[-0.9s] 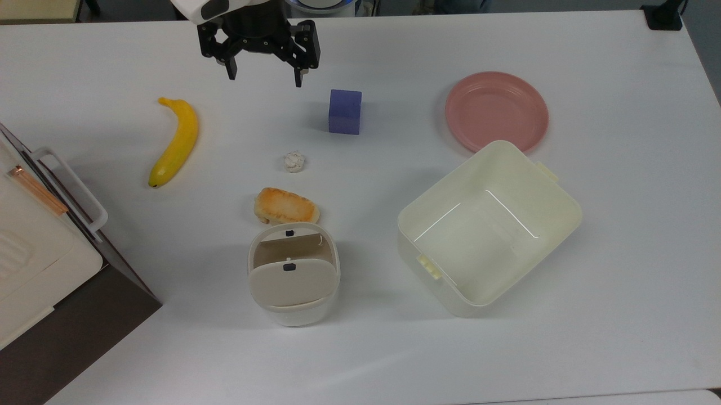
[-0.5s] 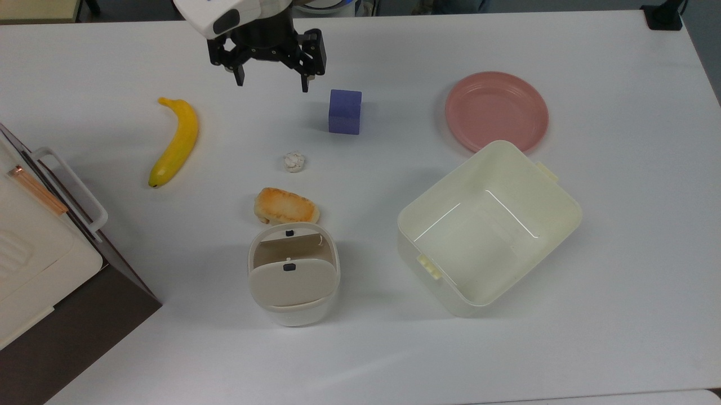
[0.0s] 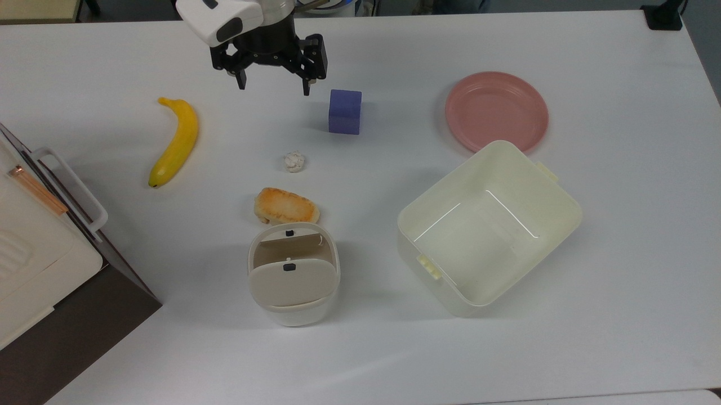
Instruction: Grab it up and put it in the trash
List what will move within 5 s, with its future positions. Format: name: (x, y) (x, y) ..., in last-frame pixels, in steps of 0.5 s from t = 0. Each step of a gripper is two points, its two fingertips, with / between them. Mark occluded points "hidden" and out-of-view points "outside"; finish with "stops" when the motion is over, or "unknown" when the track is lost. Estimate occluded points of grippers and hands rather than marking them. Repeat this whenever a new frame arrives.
crumpled white paper ball: (294, 162) (294, 162) (294, 162) (294, 162) (294, 162) (292, 163) (285, 170) (268, 208) hidden (304, 258) (304, 258)
gripper: (246, 85)/(304, 90) (250, 92)/(308, 95) (270, 126)/(323, 123) (275, 139)/(318, 134) (277, 155)/(308, 150) (286, 161)/(300, 158) (287, 166)/(290, 166) (267, 192)/(275, 191) (244, 222)/(299, 223) (255, 144)/(314, 142) (241, 62)/(301, 64)

